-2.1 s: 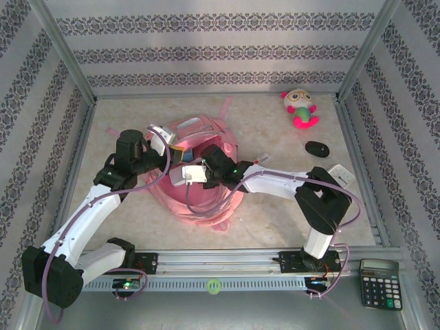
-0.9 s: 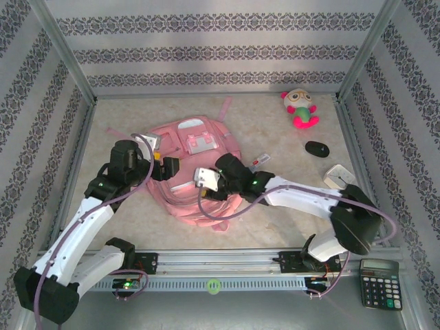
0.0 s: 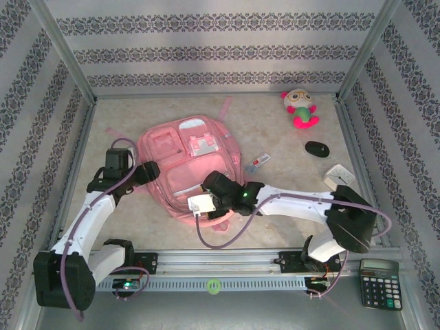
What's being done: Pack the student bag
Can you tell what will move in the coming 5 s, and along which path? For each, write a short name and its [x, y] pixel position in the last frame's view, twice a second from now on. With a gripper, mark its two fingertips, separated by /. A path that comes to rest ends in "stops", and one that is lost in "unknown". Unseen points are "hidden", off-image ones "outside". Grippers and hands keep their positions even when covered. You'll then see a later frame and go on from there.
pink backpack: [190, 169] [190, 169] [190, 170] [190, 170] [190, 169] [190, 165] [189, 157] [188, 153] [189, 153] stops
small stationery packet: [258, 163] [258, 163] [258, 163] [258, 163] [258, 163] [259, 161] [263, 157] [265, 155] stops
robot's left gripper: [140, 175]/[156, 169] [151, 182]/[158, 175] [148, 175]/[154, 170] [149, 171]/[149, 171] [151, 173]/[151, 173] [156, 176]/[156, 176] [142, 165]/[150, 160] [146, 163]/[155, 156] [157, 162]/[157, 162] [164, 177]/[164, 177] [171, 178]/[171, 178]
robot's right gripper: [207, 210]/[203, 192] [210, 207]/[207, 191] [212, 204]/[210, 190] [214, 199]/[214, 186] [206, 212]/[206, 194] [204, 197]/[211, 185] [213, 164]/[226, 157] [200, 180]/[213, 181] [214, 180]/[224, 182] [219, 165]/[230, 167] [181, 184]/[192, 187]

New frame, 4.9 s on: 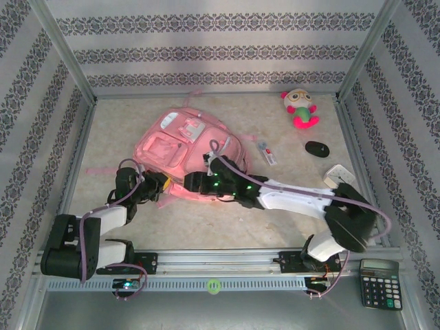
pink backpack: [192, 154] [192, 153] [192, 153] [192, 153] [192, 153] [195, 152] [199, 151] [202, 150] [200, 150] stops
robot's left gripper: [170, 178]/[170, 178] [171, 178]/[171, 178] [172, 178]/[172, 178] [173, 179]/[173, 179] [172, 179]/[172, 179] [171, 181]/[171, 181] [163, 167]/[168, 163] [173, 159]/[182, 172] [183, 167]/[185, 178] [180, 168]/[180, 169] [178, 166]/[180, 177]
robot's right gripper: [185, 181]/[195, 183] [181, 181]/[190, 185] [178, 177]/[185, 180] [180, 172]/[188, 177] [184, 175]/[185, 177] [195, 173]/[195, 173] [205, 171]/[205, 171] [202, 167]/[202, 167] [201, 166]/[201, 166] [222, 165]/[222, 165] [216, 163]/[223, 164]

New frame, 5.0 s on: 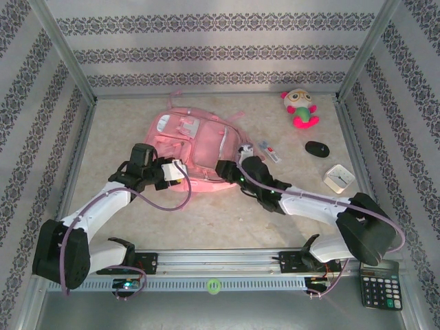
robot's left gripper: [178, 166]/[180, 177] [177, 167]/[181, 179] [177, 164]/[181, 176] [177, 164]/[181, 176] [180, 164]/[185, 180] [189, 171]/[189, 180] [189, 177]/[189, 177] stops
robot's right gripper: [217, 163]/[224, 164] [201, 168]/[211, 167] [202, 174]/[211, 173] [211, 173]/[212, 173] [213, 170]/[218, 171] [211, 170]/[218, 173] [208, 174]/[216, 177] [204, 175]/[213, 177] [206, 176]/[212, 176] [212, 176]/[218, 176] [233, 175]/[233, 175]

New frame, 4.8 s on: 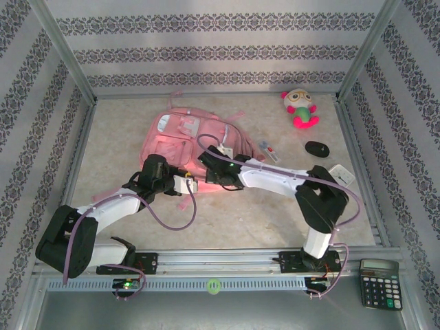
robot's left gripper: [190, 176]/[190, 176] [191, 171]/[191, 180] [206, 175]/[204, 187] [207, 178]/[206, 187] [207, 181]/[206, 182] stops
robot's right gripper: [218, 174]/[218, 174] [232, 175]/[238, 177] [224, 171]/[231, 173] [224, 176]/[230, 178] [222, 182]/[228, 185] [215, 178]/[220, 182] [210, 173]/[215, 178] [211, 174]/[213, 175] [230, 172]/[236, 174] [208, 172]/[219, 176] [212, 174]/[217, 176]

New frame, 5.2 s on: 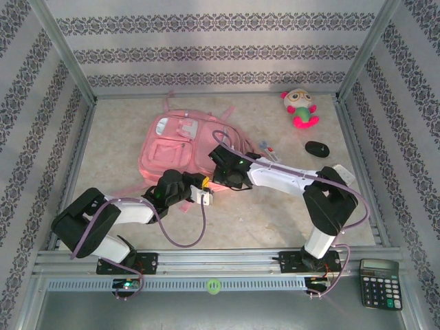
robot's left gripper: [208, 179]/[208, 180] [208, 177]/[208, 178] [210, 162]/[214, 181] [213, 158]/[214, 180] [214, 168]/[214, 174] [213, 165]/[213, 166] [213, 161]/[213, 161] [212, 161]/[213, 161] [207, 158]/[210, 166] [208, 169]/[210, 177] [191, 180]/[191, 180]
robot's right gripper: [222, 179]/[223, 179] [225, 177]/[235, 180] [229, 165]/[240, 163] [226, 178]/[235, 176] [227, 178]/[236, 179] [219, 178]/[230, 179] [219, 181]/[232, 181] [217, 183]/[220, 183] [223, 183]/[223, 183] [222, 185]/[222, 185] [233, 184]/[233, 184]

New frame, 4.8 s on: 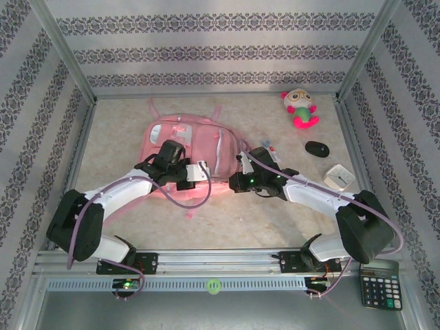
pink backpack: [194, 156] [186, 157] [185, 157] [187, 157] [189, 158] [189, 158] [188, 158] [185, 160] [181, 162] [177, 164] [167, 170]
robot's left gripper: [202, 176]/[202, 176] [188, 176]/[189, 185] [191, 178]/[190, 191] [193, 183]/[193, 184] [195, 183]/[195, 184] [195, 181]/[195, 182] [195, 180]/[195, 181] [188, 179]/[189, 190] [214, 179]/[214, 196] [206, 187]/[206, 190] [183, 193]/[183, 203]
robot's right gripper: [229, 184]/[229, 184] [217, 196]/[222, 195] [217, 195]/[222, 193] [207, 199]/[214, 199] [202, 194]/[209, 195] [213, 191]/[213, 191] [223, 189]/[223, 189] [230, 189]/[230, 189] [229, 191]/[229, 191] [225, 190]/[225, 190] [213, 195]/[213, 195]

